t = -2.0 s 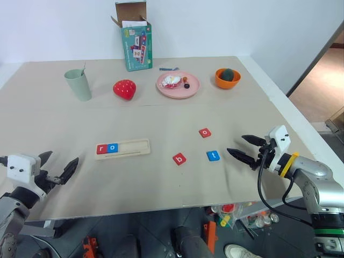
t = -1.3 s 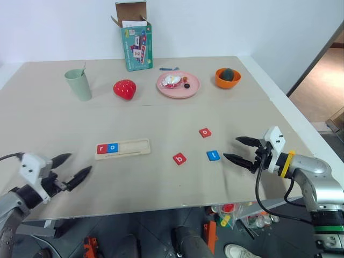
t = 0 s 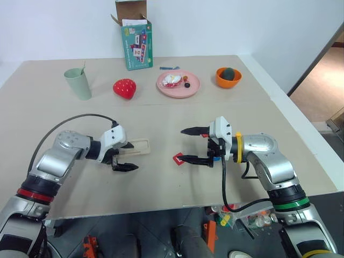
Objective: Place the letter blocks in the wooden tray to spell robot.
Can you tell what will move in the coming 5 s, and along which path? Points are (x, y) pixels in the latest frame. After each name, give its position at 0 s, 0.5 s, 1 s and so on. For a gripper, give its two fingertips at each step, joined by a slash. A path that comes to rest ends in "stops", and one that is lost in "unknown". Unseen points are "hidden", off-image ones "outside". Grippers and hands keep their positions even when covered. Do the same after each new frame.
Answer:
wooden tray: (123, 149) (123, 149) (146, 153) (155, 152) (155, 152) (157, 152) (156, 152) stops
red letter b block: (180, 159) (180, 159) (182, 159) (189, 159) (189, 159) (190, 159) (180, 156) (168, 151) (160, 149) (157, 149) (156, 151)
left gripper: (134, 147)/(139, 167) (133, 149)/(135, 155) (157, 155)/(158, 161) (167, 154)/(168, 161) (156, 148)/(168, 164) (159, 143)/(166, 168) (145, 142)/(157, 164) (132, 143)/(148, 161) (124, 143)/(142, 159) (126, 145)/(145, 160) (129, 145)/(147, 161)
right gripper: (181, 132)/(176, 157) (182, 133)/(177, 157) (184, 130)/(178, 154) (184, 128)/(179, 153) (192, 135)/(188, 159) (190, 145)/(188, 167) (179, 146)/(178, 163) (168, 144)/(167, 157) (160, 143)/(159, 154) (157, 143)/(156, 154) (156, 141)/(155, 154)

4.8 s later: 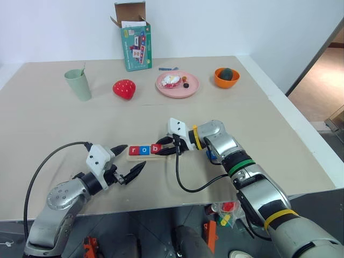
wooden tray: (154, 152) (154, 157) (154, 160) (154, 160) (156, 161) (157, 162) (159, 161) stops
red letter r block: (134, 150) (135, 152) (135, 152) (134, 152) (136, 158) (138, 164) (141, 166) stops
blue letter o block: (145, 150) (145, 153) (145, 154) (145, 154) (147, 158) (149, 161) (151, 162) stops
red letter b block: (156, 149) (156, 153) (156, 156) (155, 156) (157, 157) (159, 158) (161, 157) stops
left gripper: (128, 145)/(146, 161) (130, 146)/(148, 162) (135, 150)/(150, 169) (141, 155)/(154, 177) (142, 155)/(155, 177) (143, 154)/(156, 176) (143, 154)/(156, 176) (144, 153)/(157, 175) (146, 152)/(158, 175) (147, 151)/(159, 174) (149, 149)/(161, 173)
right gripper: (156, 143)/(154, 154) (157, 138)/(155, 155) (162, 140)/(160, 156) (168, 150)/(166, 154) (169, 150)/(167, 153) (170, 150)/(169, 152) (172, 148)/(172, 150) (181, 133)/(177, 143) (202, 116)/(192, 131) (211, 119)/(197, 128) (208, 125)/(199, 130)

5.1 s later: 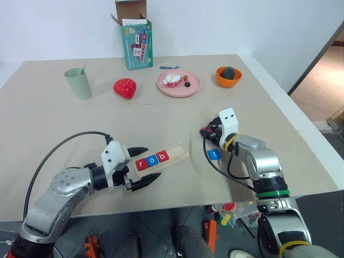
red letter o block: (206, 132) (203, 138) (200, 144) (198, 148) (198, 151) (197, 151) (197, 151) (196, 150) (193, 149) (190, 147) (179, 147)
left gripper: (149, 149)/(161, 173) (149, 151)/(161, 176) (150, 154)/(161, 179) (150, 155)/(161, 181) (150, 156)/(161, 182) (151, 156)/(162, 182) (152, 155)/(163, 180) (152, 155)/(163, 179) (151, 155)/(163, 179) (148, 154)/(160, 177) (140, 150)/(155, 169)
right gripper: (207, 126)/(199, 131) (204, 132)/(196, 137) (200, 137)/(193, 143) (199, 137)/(190, 144) (202, 115)/(188, 128) (198, 125)/(194, 145) (196, 134)/(197, 155) (194, 136)/(196, 158) (193, 142)/(194, 155) (190, 141)/(191, 152) (178, 142)/(180, 152)

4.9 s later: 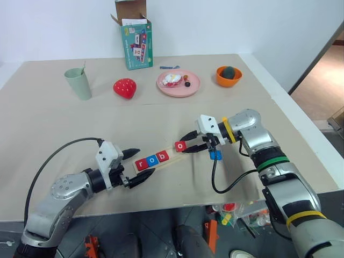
red letter o block: (181, 146) (174, 150) (172, 151) (170, 152) (171, 152) (173, 153) (171, 153) (169, 153) stops
blue letter t block: (216, 155) (216, 155) (216, 155) (216, 155) (217, 156) (220, 157) (217, 156) (214, 154) (209, 152) (197, 150) (185, 148)
left gripper: (140, 150)/(155, 168) (140, 152)/(155, 170) (140, 151)/(156, 170) (141, 151)/(157, 169) (145, 152)/(160, 172) (155, 154)/(167, 179) (163, 158)/(173, 185) (165, 158)/(175, 186) (162, 156)/(173, 182) (155, 153)/(168, 176) (148, 150)/(164, 169)
right gripper: (180, 141)/(182, 152) (173, 145)/(176, 156) (171, 145)/(174, 157) (169, 146)/(172, 157) (178, 143)/(179, 156) (203, 134)/(199, 152) (216, 137)/(212, 157) (216, 144)/(214, 160) (210, 146)/(209, 157) (198, 144)/(198, 155) (185, 143)/(187, 154)

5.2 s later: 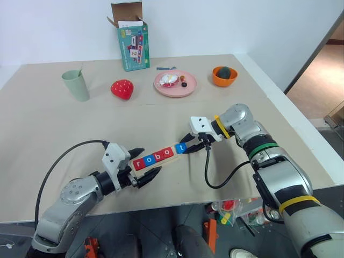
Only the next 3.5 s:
wooden tray: (159, 160) (157, 160) (156, 160) (154, 161) stops
red letter r block: (139, 164) (138, 165) (137, 165) (135, 166) stops
blue letter o block: (149, 160) (148, 161) (147, 161) (145, 161) stops
red letter b block: (159, 156) (157, 157) (156, 157) (154, 158) stops
red letter o block: (168, 153) (166, 153) (165, 153) (163, 153) stops
blue letter t block: (181, 148) (176, 149) (175, 149) (173, 149) stops
right gripper: (180, 142)/(182, 153) (174, 144)/(178, 155) (173, 143)/(176, 154) (171, 141)/(175, 156) (168, 139)/(174, 158) (169, 136)/(172, 153) (171, 140)/(173, 146) (174, 144)/(175, 146)

